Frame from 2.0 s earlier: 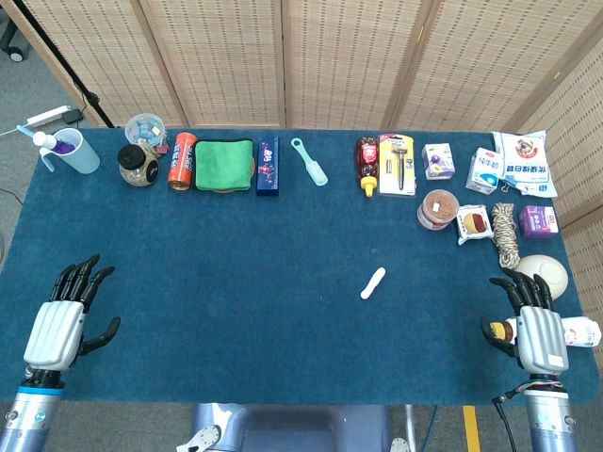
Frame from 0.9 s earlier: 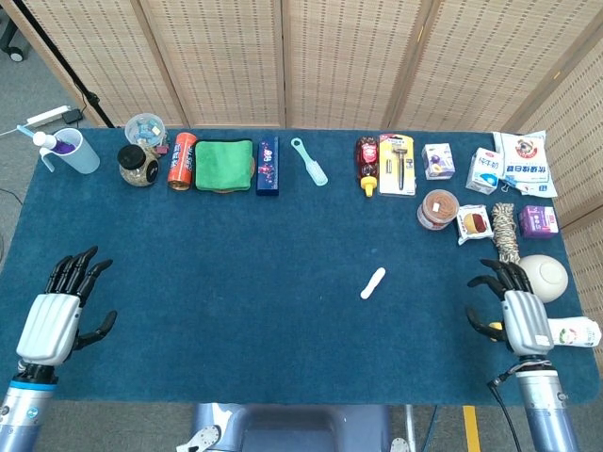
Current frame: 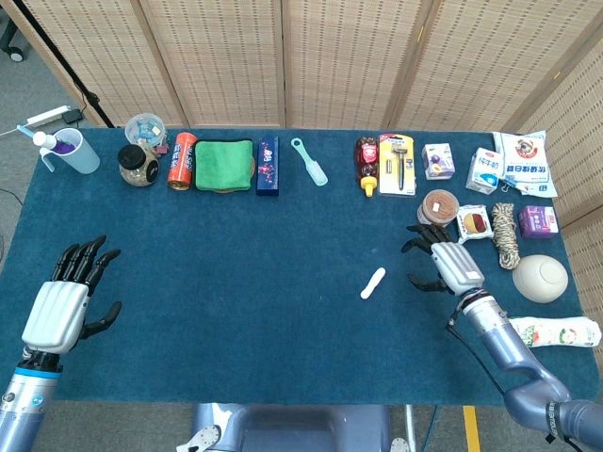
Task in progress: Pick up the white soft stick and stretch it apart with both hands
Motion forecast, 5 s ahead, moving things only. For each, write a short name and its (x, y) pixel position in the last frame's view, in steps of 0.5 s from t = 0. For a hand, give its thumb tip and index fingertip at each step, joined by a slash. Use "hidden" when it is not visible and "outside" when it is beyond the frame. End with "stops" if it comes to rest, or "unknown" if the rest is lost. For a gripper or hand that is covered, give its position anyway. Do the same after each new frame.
white soft stick: (373, 283) (373, 283) (373, 283) (373, 283) (379, 288) (377, 287) (377, 287) (377, 288) (381, 281) (379, 272) (364, 270)
left robot hand: (120, 303)/(119, 251) (116, 306)/(115, 254) (113, 305)/(112, 254) (111, 304)/(110, 253) (120, 303)/(119, 251) (113, 303)/(112, 252) (112, 302)/(111, 252) (109, 301)/(106, 250) (125, 301)/(127, 251) (190, 294)/(199, 258) (238, 288)/(250, 261)
right robot hand: (410, 276)/(403, 250) (387, 281)/(377, 260) (379, 282)/(371, 266) (381, 282)/(375, 270) (398, 294)/(389, 277) (388, 286)/(382, 273) (388, 285)/(383, 274) (387, 284)/(383, 275) (393, 280)/(390, 270) (392, 276)/(391, 266) (377, 275)/(377, 265)

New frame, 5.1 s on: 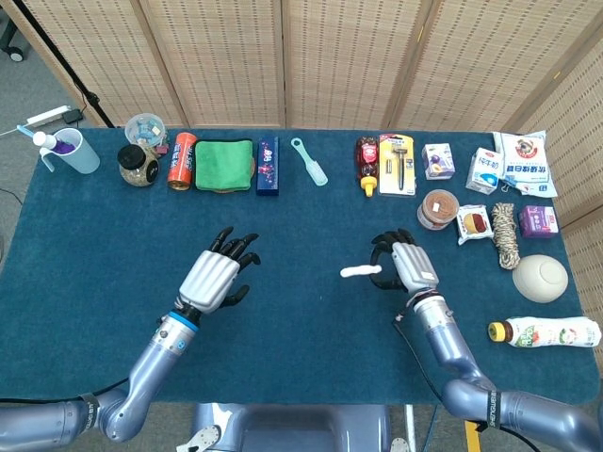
white soft stick: (361, 270) (335, 270) (318, 276) (309, 279) (306, 281) (305, 283) (306, 283) (306, 283) (307, 283) (309, 282) (309, 276)
left robot hand: (247, 287)/(259, 262) (268, 287)/(278, 265) (280, 287)/(289, 268) (289, 289)/(297, 271) (293, 289)/(299, 274) (295, 288)/(299, 277) (296, 288)/(299, 278) (296, 287)/(298, 279) (296, 286)/(298, 279) (293, 285)/(295, 278) (279, 279)/(281, 270)
right robot hand: (373, 275)/(373, 266) (348, 276)/(349, 266) (331, 282)/(332, 272) (321, 286)/(322, 275) (318, 288)/(319, 278) (318, 289)/(319, 279) (318, 289)/(320, 280) (319, 290)/(321, 281) (321, 291)/(323, 282) (325, 289)/(327, 280) (336, 284)/(338, 275)

